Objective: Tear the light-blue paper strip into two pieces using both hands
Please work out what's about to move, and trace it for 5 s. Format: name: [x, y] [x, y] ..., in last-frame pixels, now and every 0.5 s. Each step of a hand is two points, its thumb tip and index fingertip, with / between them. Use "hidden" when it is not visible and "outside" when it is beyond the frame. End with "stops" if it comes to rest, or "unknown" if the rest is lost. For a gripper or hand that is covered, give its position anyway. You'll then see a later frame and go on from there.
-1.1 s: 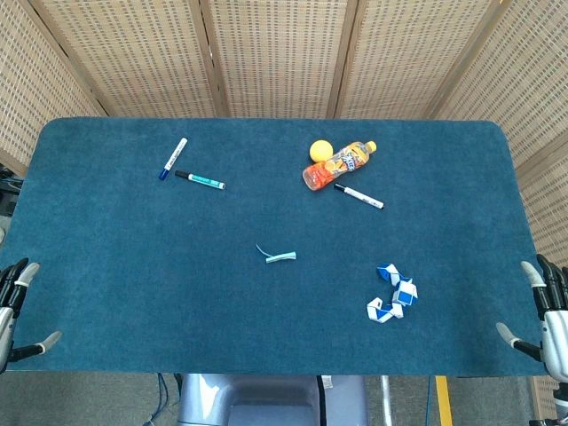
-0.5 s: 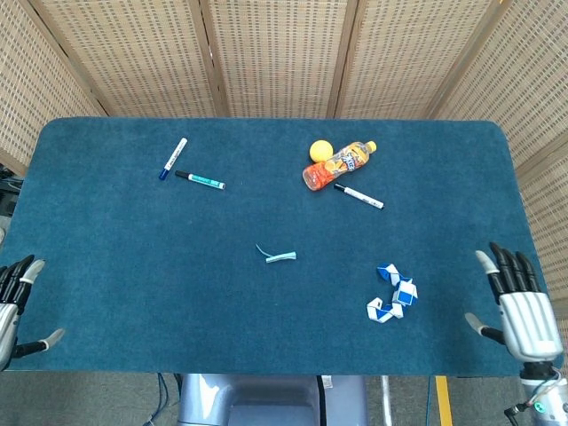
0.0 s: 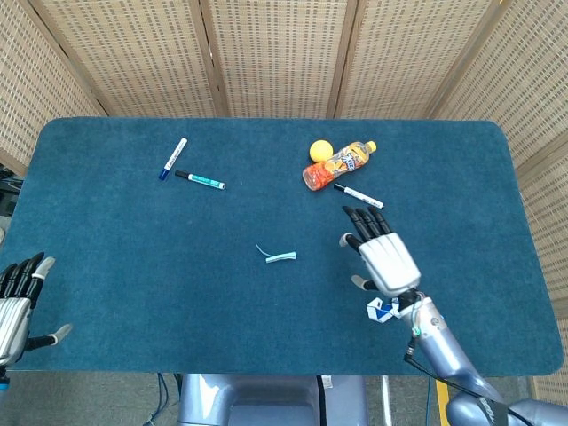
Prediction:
light-blue paper strip: [280, 257] [280, 257] [280, 257] [280, 257] [280, 257] [280, 259] [276, 257] [272, 256] stops
curled light-blue paper piece: [264, 253] [264, 253] [264, 253] [264, 253] [264, 253] [265, 255] [260, 255] [257, 254] stops
left robot hand: [70, 327]/[52, 259] [74, 324]/[59, 257] [75, 322]/[61, 255] [75, 320]/[60, 255] [73, 320]/[58, 255] [73, 321]/[58, 256] [82, 309]/[72, 244] [155, 265]/[165, 215] [214, 257]/[228, 226] [234, 257]/[242, 238] [244, 254]/[251, 242]
right robot hand: [352, 278]/[342, 244] [310, 271]/[302, 250] [298, 269]/[290, 251] [292, 263]/[285, 249] [290, 262]/[285, 251] [291, 260]/[288, 254] [288, 256]/[285, 251] [285, 255]/[282, 250] stops

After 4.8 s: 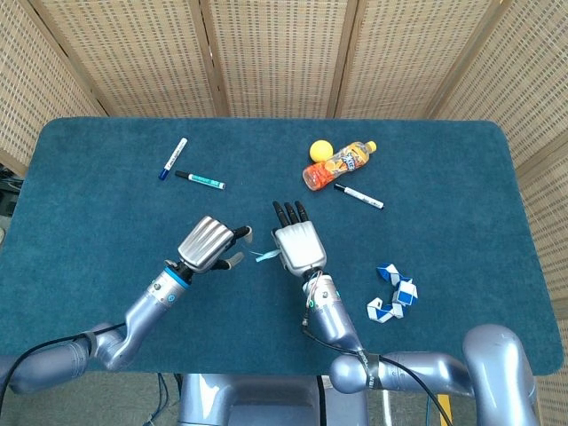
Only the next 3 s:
light-blue paper strip: [269, 255] [271, 254] [273, 253] [278, 249] [285, 246] [292, 248] [294, 253]
curled light-blue paper piece: [254, 252] [256, 252] [258, 250] [249, 247] [214, 240] [180, 244] [177, 254]
left robot hand: [242, 255]/[249, 241] [247, 254]/[253, 243] [252, 251]/[255, 244] [245, 244]/[247, 242] [208, 240]/[211, 230] [158, 238]/[161, 202] [133, 237]/[134, 178]
right robot hand: [281, 254]/[279, 248] [283, 253]/[281, 248] [285, 252]/[284, 247] [290, 249]/[288, 244] [298, 247]/[294, 235] [314, 245]/[307, 207] [328, 241]/[319, 181]

